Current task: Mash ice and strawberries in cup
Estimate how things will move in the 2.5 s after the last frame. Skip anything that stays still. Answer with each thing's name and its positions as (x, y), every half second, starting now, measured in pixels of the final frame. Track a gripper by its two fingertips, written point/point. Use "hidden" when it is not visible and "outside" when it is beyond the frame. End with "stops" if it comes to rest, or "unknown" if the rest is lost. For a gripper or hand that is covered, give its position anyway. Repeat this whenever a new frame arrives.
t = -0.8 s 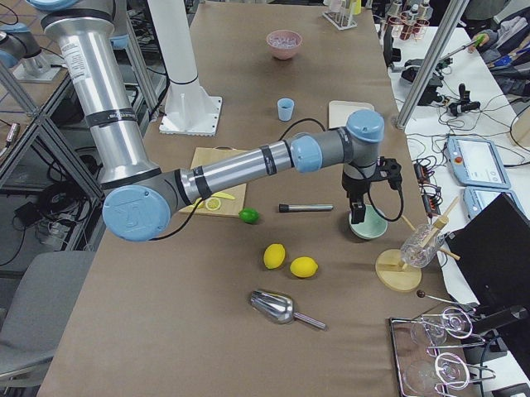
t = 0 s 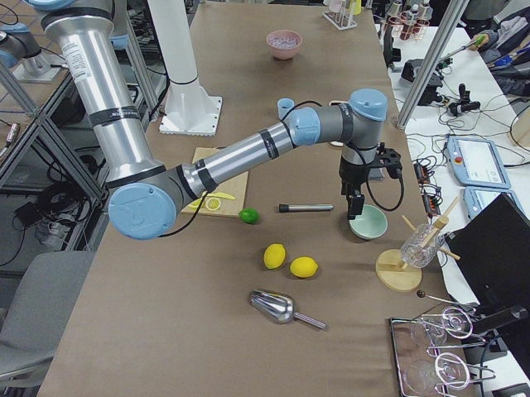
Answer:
robot's left gripper: outside outside outside/(333, 4) stops
robot's right gripper: (342, 197)/(348, 220) (334, 205)/(340, 228) (332, 210)/(337, 232) (334, 208)/(339, 230) stops

